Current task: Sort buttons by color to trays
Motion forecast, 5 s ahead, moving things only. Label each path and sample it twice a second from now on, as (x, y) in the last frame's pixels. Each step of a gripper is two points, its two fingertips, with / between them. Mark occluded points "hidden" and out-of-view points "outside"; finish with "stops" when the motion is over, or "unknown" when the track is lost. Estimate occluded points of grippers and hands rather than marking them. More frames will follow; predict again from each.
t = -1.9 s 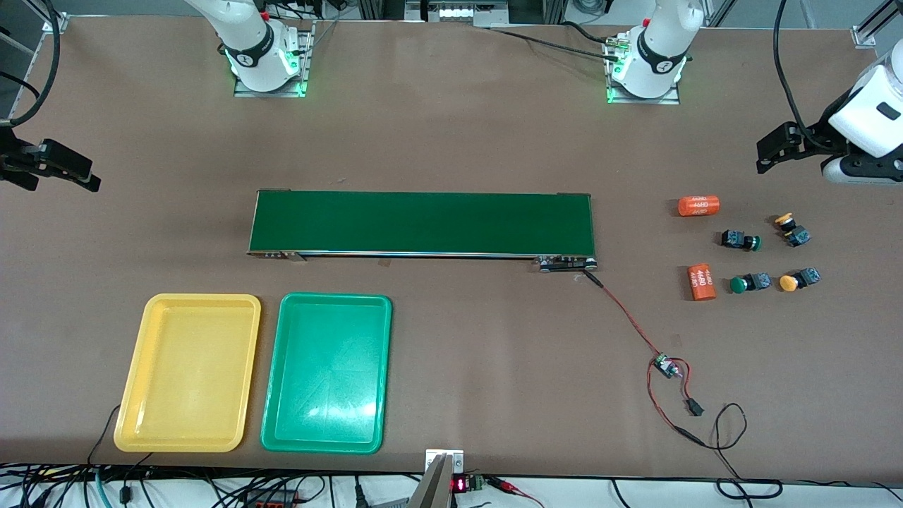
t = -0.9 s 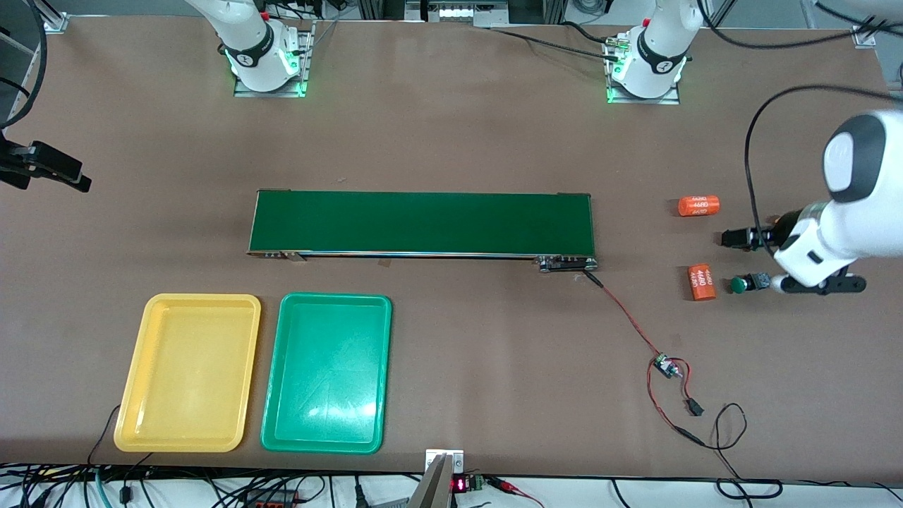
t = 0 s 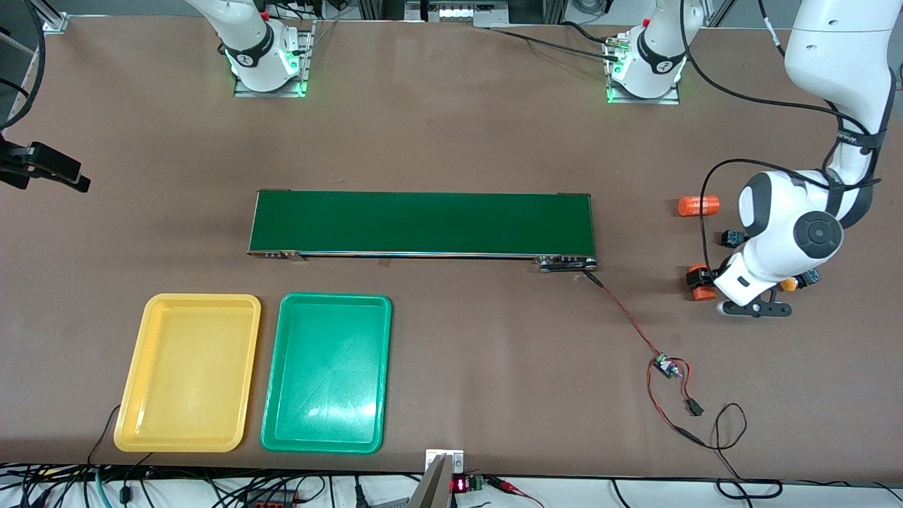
orange cylinder: (701, 281) (701, 281) (701, 281) hidden hidden (556, 227) (556, 230) (553, 224) (544, 222) (537, 223) (528, 222)
robot's left gripper: (693, 286)/(732, 288) (685, 285)/(720, 290) (689, 285)/(709, 288) (647, 256)/(666, 265) (598, 233)/(606, 252) (563, 221)/(564, 241) (561, 219)/(562, 244) (598, 212)/(605, 252) (625, 195)/(651, 230) (646, 208)/(686, 229) (698, 231)/(740, 239)
robot's right gripper: (30, 184)/(85, 187) (33, 185)/(88, 188) (43, 193)/(100, 195) (38, 193)/(96, 195) (40, 193)/(97, 195) (39, 193)/(96, 195) (39, 192)/(97, 194) (40, 190)/(98, 192) (41, 190)/(98, 192) stops

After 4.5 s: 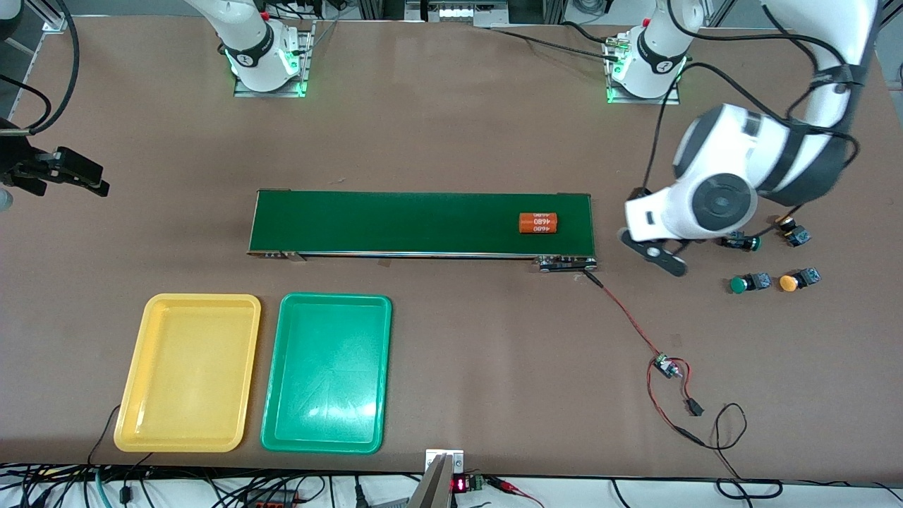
orange cylinder: (538, 223) (529, 222) (520, 222) (511, 222) (502, 222) (494, 222) (486, 222) (478, 222) (468, 222) (460, 222) (452, 222)
green push button: (749, 282) (749, 282) (749, 282) (749, 282) (749, 283) (736, 280) (690, 254) hidden (543, 213) stops
robot's left gripper: (643, 206)/(682, 229) (695, 230)/(738, 238) (735, 253)/(774, 265) (750, 270)/(779, 298) (738, 267)/(758, 293) (735, 272)/(746, 287) (684, 239)/(701, 248) (591, 213)/(609, 213) (540, 206)/(557, 204) (536, 208)/(560, 206) (551, 218)/(590, 212)

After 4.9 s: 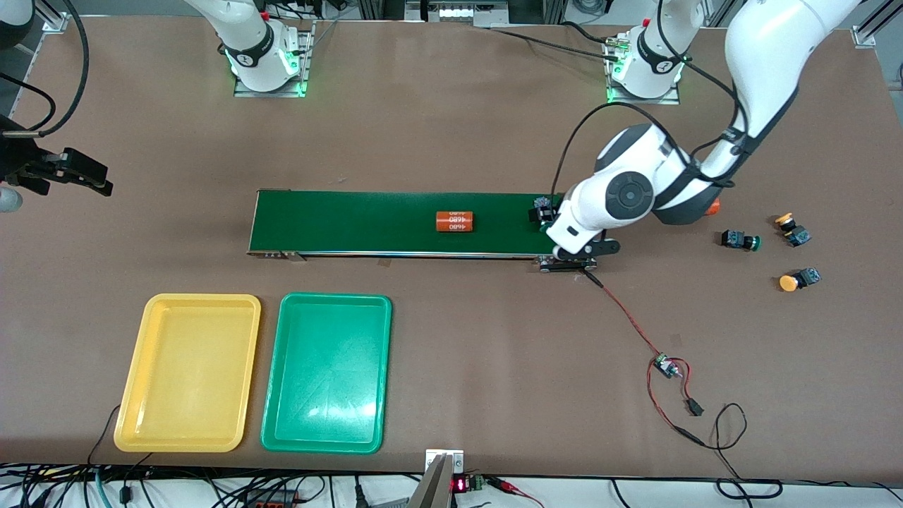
orange cylinder: (454, 222) (446, 222) (436, 221) (427, 220) (417, 220) (407, 220) (398, 220) (390, 220) (382, 220) (373, 220) (365, 220)
green push button: (542, 213) (534, 213) (526, 213) (517, 213) (507, 213) (498, 213) (488, 213) (480, 213) (472, 213) (463, 213) (455, 213)
green push button: (741, 240) hidden hidden (741, 240) (740, 241) (739, 241) hidden hidden (540, 220) stops
robot's left gripper: (539, 216)/(577, 211) (630, 247)/(669, 230) (707, 264)/(736, 234) (727, 260)/(749, 230) (721, 251)/(740, 226) (721, 245)/(732, 233) (697, 247)/(712, 236) (623, 236)/(641, 233) (550, 215)/(568, 218) (527, 201)/(544, 205) (520, 209)/(556, 216)
robot's right gripper: (50, 190)/(108, 191) (50, 190)/(108, 191) (51, 190)/(109, 191) (52, 189)/(110, 189) (54, 188)/(112, 188) (52, 187)/(110, 187) (50, 186)/(108, 187) (58, 191)/(115, 191) (72, 202)/(126, 203) (76, 207)/(130, 208) (103, 219)/(156, 218)

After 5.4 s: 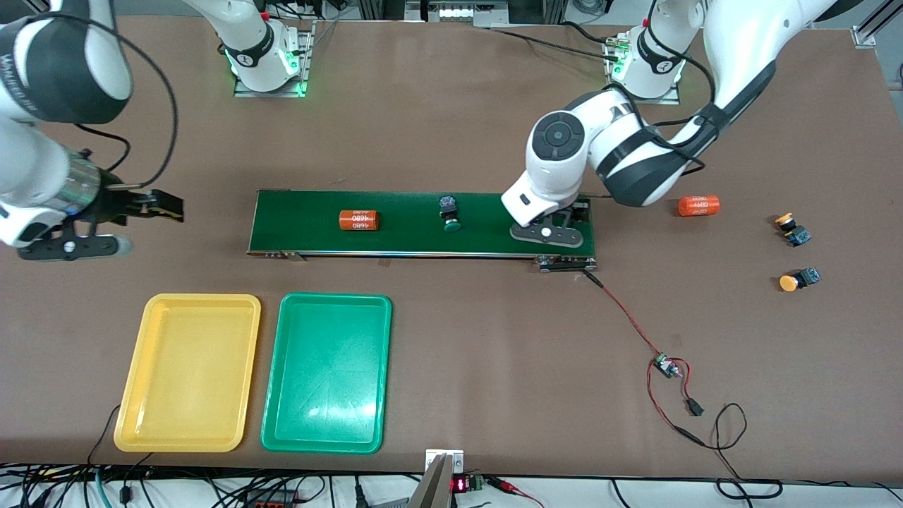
orange cylinder: (358, 220) (351, 220) (342, 220) (333, 220) (324, 219) (314, 219) (308, 219) hidden hidden hidden (270, 219)
green push button: (449, 213) (441, 213) (432, 213) hidden hidden hidden hidden hidden hidden (307, 318) (301, 336)
green push button: (528, 223) (520, 223) (512, 222) (503, 222) (494, 222) (485, 222) (476, 222) (467, 222) (459, 222) (450, 222) (441, 222)
robot's left gripper: (528, 217)/(570, 222) (615, 257)/(660, 253) (665, 267)/(709, 263) (676, 265)/(720, 266) (694, 254)/(732, 261) (699, 229)/(735, 232) (700, 216)/(735, 203) (698, 234)/(718, 203) (697, 224)/(710, 192) (692, 212)/(704, 181) (687, 208)/(693, 190)
robot's right gripper: (126, 220)/(178, 218) (218, 229)/(265, 224) (306, 217)/(351, 217) (358, 216)/(401, 215) (387, 219)/(426, 221) (385, 224)/(417, 226) (390, 230)/(407, 232) (369, 257)/(387, 261) (318, 310)/(336, 315) (290, 337)/(308, 340) (285, 352)/(302, 354)

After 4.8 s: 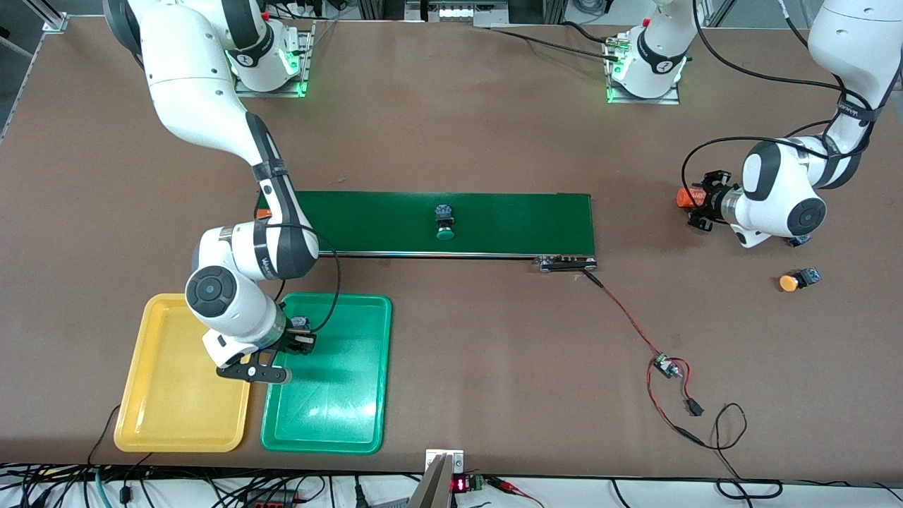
orange cylinder: (274, 219) (263, 220) (253, 224) (237, 231) (213, 236) stops
orange cylinder: (696, 199) (686, 214) (621, 225) (556, 224) (531, 214) (523, 213) (513, 223) (503, 225) (496, 219) (487, 216) (480, 216)
green push button: (444, 222) (436, 222) (425, 222) (417, 222) (408, 222) (399, 222) (394, 222) hidden hidden (364, 277) (353, 303)
robot's left gripper: (687, 209)/(695, 186) (677, 225)/(684, 207) (615, 237)/(619, 216) (541, 236)/(544, 216) (537, 238)/(544, 201) (609, 255)/(619, 217) (659, 261)/(685, 234) (711, 261)/(750, 255) (756, 253)/(795, 272) (799, 265)/(829, 296) (794, 263)/(820, 291)
robot's right gripper: (285, 349)/(303, 351) (291, 356)/(308, 358) (297, 356)/(314, 357) (287, 356)/(321, 359) (301, 323)/(342, 327) (333, 270)/(373, 276) (363, 234)/(402, 241) (373, 223)/(407, 227) (374, 230)/(391, 233) (359, 266)/(378, 270) (336, 312)/(354, 315)

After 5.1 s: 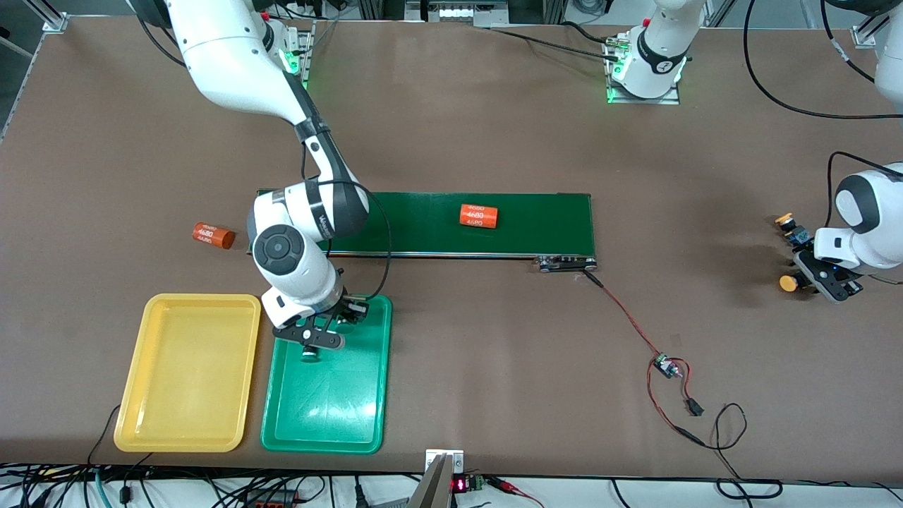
orange cylinder: (478, 216) (469, 216) (460, 216) (451, 216) (442, 216) (432, 216) (423, 216) (414, 215) (406, 215) (397, 214) (389, 214)
green push button: (350, 309) (349, 330) (344, 338) stops
yellow push button: (799, 279) (784, 290) (750, 282) (684, 264) (587, 237) (536, 221) (525, 218) (515, 218) (506, 218) (497, 217) (490, 217)
robot's left gripper: (796, 265)/(818, 290) (790, 284)/(801, 298) (752, 271)/(766, 282) (677, 246)/(694, 251) (573, 225)/(590, 224) (525, 210)/(550, 206) (586, 244)/(621, 229) (699, 264)/(724, 237) (761, 243)/(789, 218) (782, 233)/(817, 215) (789, 238)/(812, 228)
robot's right gripper: (335, 317)/(353, 320) (341, 338)/(359, 340) (329, 343)/(348, 346) (327, 338)/(365, 344) (288, 313)/(330, 321) (220, 298)/(268, 307) (164, 288)/(214, 296) (130, 274)/(178, 280) (123, 252)/(170, 258) (108, 240)/(157, 246) (116, 237)/(163, 242)

